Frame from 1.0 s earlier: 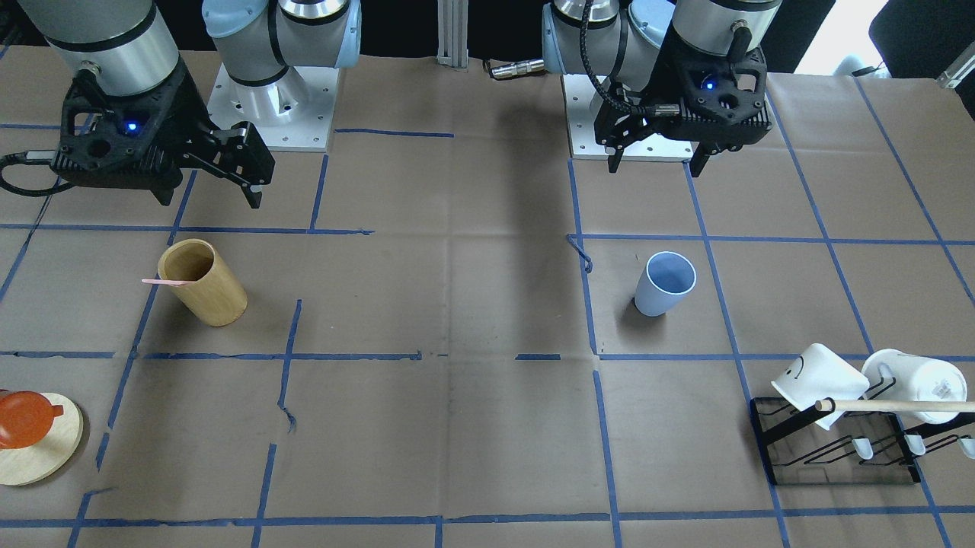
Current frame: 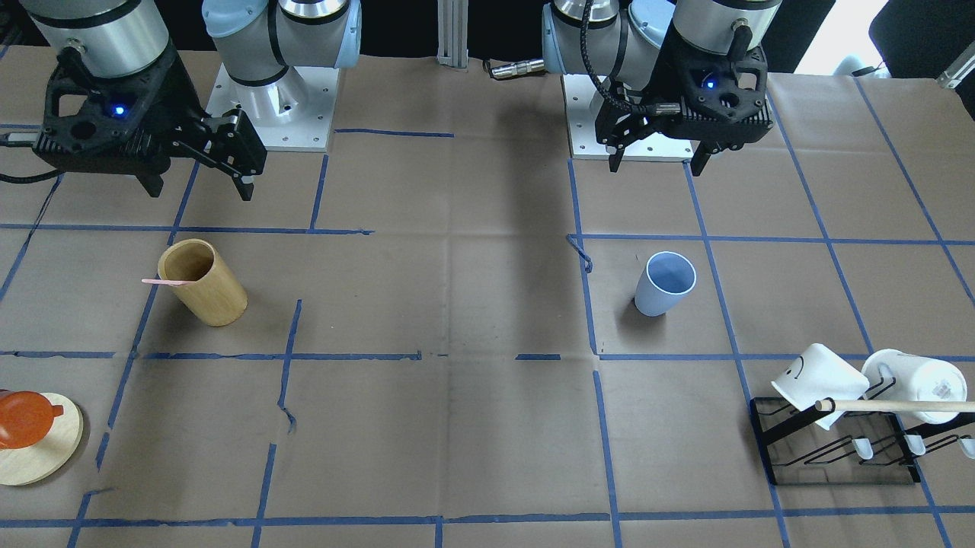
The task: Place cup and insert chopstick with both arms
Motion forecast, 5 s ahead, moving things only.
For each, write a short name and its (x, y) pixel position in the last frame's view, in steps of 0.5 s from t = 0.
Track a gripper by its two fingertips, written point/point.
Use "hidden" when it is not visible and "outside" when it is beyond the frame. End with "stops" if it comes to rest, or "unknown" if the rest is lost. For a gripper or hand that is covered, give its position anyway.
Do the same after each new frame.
light blue cup: (664, 283) (664, 283) (664, 283) (663, 284) (661, 284) (605, 295) (538, 306) (483, 321) (464, 329) (457, 333) (455, 334)
pink chopstick: (186, 283) (186, 283) (186, 283) (186, 283) (186, 283) (162, 260) (133, 233) (135, 225) (142, 225) (147, 226) (208, 259)
robot's left gripper: (691, 171)/(617, 166) (698, 202)/(632, 197) (687, 263)/(630, 258) (666, 278)/(617, 273) (651, 281)/(632, 280) (632, 283)/(630, 283) (522, 295)/(519, 295) (451, 313)/(448, 313) (440, 324)/(437, 325) (450, 322)/(416, 324) (535, 263)/(469, 262)
robot's right gripper: (218, 207)/(134, 205) (167, 254)/(88, 255) (194, 283)/(123, 284) (189, 288)/(138, 289) (163, 292)/(157, 292) (128, 273)/(122, 273) (89, 241)/(83, 241) (89, 240)/(83, 240) (98, 240)/(92, 240) (100, 241)/(94, 241) (147, 264)/(141, 264)

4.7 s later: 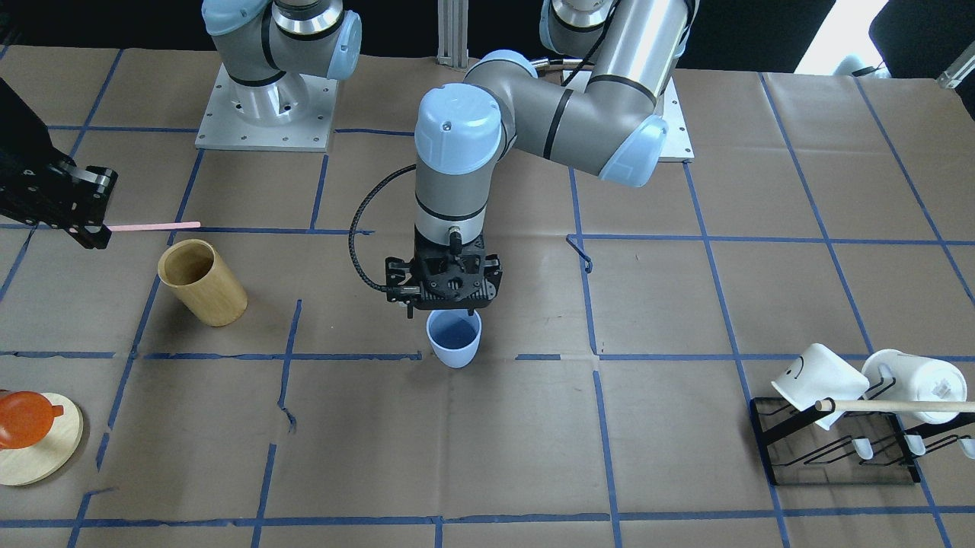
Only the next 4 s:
pink chopstick: (149, 227) (240, 277) (330, 327) hidden hidden hidden hidden (459, 347) (459, 347)
robot's left gripper: (467, 310)/(417, 312) (577, 231)/(510, 228) (653, 177)/(582, 171) (674, 168)/(604, 163) stops
robot's right gripper: (106, 244)/(100, 244) (179, 279)/(173, 278) (303, 342)/(297, 342) (424, 373)/(418, 373) (442, 367)/(436, 367) (463, 368)/(431, 365) (425, 338)/(345, 328) (277, 245)/(194, 236) (257, 215)/(179, 205)

